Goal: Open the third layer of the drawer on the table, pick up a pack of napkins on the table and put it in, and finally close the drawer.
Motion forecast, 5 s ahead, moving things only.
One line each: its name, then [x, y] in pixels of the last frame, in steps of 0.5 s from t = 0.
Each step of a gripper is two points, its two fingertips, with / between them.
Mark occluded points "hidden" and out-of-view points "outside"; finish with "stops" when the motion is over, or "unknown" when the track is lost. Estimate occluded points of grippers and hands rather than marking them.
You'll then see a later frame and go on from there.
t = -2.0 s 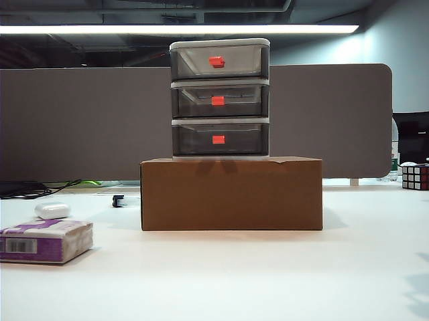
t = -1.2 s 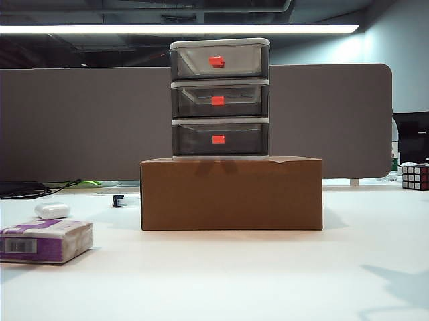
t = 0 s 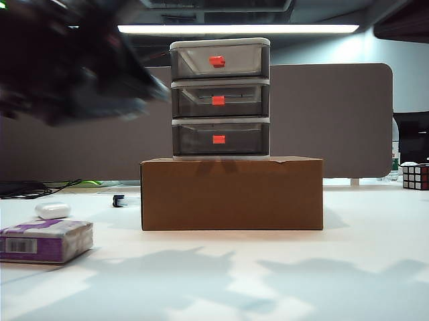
robot's left gripper: [146, 106]/[168, 94] [198, 142]/[220, 134] [194, 151]/[236, 150] [200, 145]/[240, 144] [201, 135]/[231, 132] [217, 137]/[232, 136] [219, 140]/[223, 139] [211, 144]/[228, 143] [211, 144]/[229, 143] [211, 143]/[229, 142] [216, 143]/[234, 142]
robot's right gripper: [374, 29]/[374, 29] [336, 82]/[336, 82] [320, 99]/[320, 99] [314, 100]/[314, 100] [313, 100]/[313, 100] [313, 100]/[313, 100] [312, 95]/[312, 95] [288, 88]/[288, 88] stops

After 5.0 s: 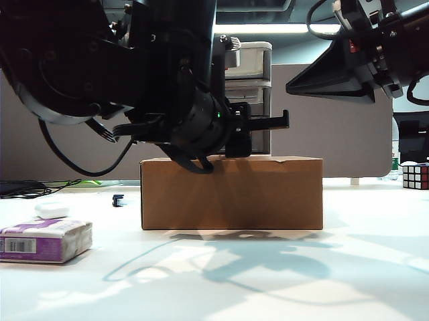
translucent third drawer with red handle: [224, 138] [222, 138] [223, 138] [223, 138] [215, 137] [216, 136] [218, 136] [223, 137] stops
three-tier plastic drawer cabinet: [223, 100] [222, 101] [223, 101] [223, 100] [215, 99] [214, 98] stops
robot's left gripper: [216, 143]/[234, 142] [213, 143]/[228, 142] [218, 143]/[222, 143] [214, 141]/[217, 141] [204, 150]/[208, 150] [218, 146]/[222, 146] [215, 139]/[219, 139] [224, 141]/[229, 141] [204, 108]/[253, 109] outside/[15, 57] outside
robot's right gripper: [288, 89]/[288, 89] [288, 89]/[288, 89] [288, 89]/[288, 89] [275, 81]/[275, 81] [273, 80]/[273, 80] [273, 79]/[273, 79] [271, 79]/[271, 79] [270, 78]/[270, 78] [270, 79]/[270, 79] [268, 86]/[268, 86] [268, 86]/[268, 86]

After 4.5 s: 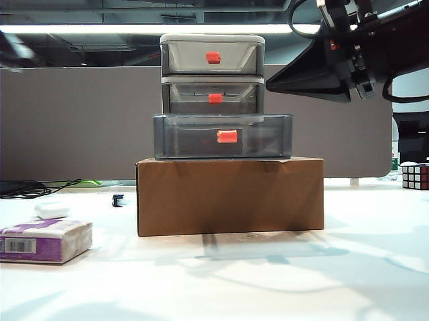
purple napkin pack: [44, 241] [44, 241] [44, 241] [44, 241] [44, 241] [45, 241] [48, 241] [53, 241] [62, 207] [124, 91] [226, 96]
robot's left gripper: outside/[12, 56] outside [16, 120]/[60, 99] [13, 179]/[38, 171] [28, 189]/[25, 208] [35, 230]/[30, 248] [55, 241]/[48, 263] [57, 245]/[52, 260] [62, 223]/[62, 228] [153, 67]/[154, 65] [221, 103]/[232, 107]
robot's right gripper: [268, 86]/[268, 86] [267, 86]/[267, 86] [266, 84]/[266, 84] [266, 86]/[266, 86] [267, 89]/[267, 89] [267, 93]/[267, 93] [267, 94]/[267, 94] [267, 94]/[267, 94] [268, 96]/[268, 96] [270, 59]/[270, 59] [273, 60]/[273, 60]

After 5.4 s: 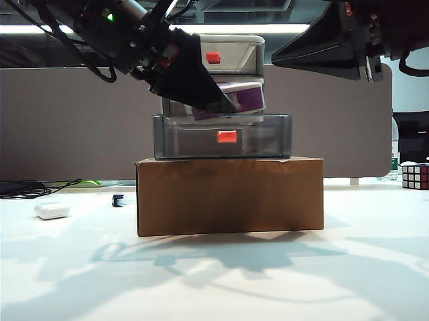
purple napkin pack: [226, 101] [234, 138] [234, 138] [233, 138] [227, 138] [225, 140] [234, 139] [230, 140] [227, 140] [221, 141] [221, 141]
translucent third drawer with red handle: [223, 136] [223, 136] [223, 136] [222, 136] [217, 136] [217, 138] [227, 137] [223, 138] [219, 138] [213, 140] [212, 140]
robot's left gripper: [219, 108]/[232, 112] [202, 67]/[220, 60] [206, 52]/[207, 50] [216, 154]/[217, 153] [207, 147]/[209, 147] [213, 155]/[215, 156] [224, 145]/[226, 146] [219, 151]/[221, 153] [215, 147]/[217, 148] [208, 149]/[211, 150] [174, 67]/[177, 67]
robot's right gripper: [273, 60]/[273, 60] [273, 57]/[273, 57] outside outside [231, 2]/[231, 2] [231, 4]/[231, 4] [232, 13]/[232, 13] [232, 16]/[232, 16] [233, 22]/[233, 22] [242, 6]/[242, 6] outside

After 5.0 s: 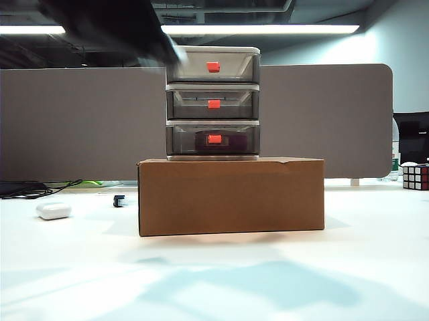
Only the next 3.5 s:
robot's left gripper: [174, 66]/[176, 66] [19, 16]/[21, 14] [26, 87]/[28, 86] [18, 132]/[21, 132] outside outside outside outside
robot's right gripper: outside outside outside [418, 96]/[418, 96] outside outside outside outside

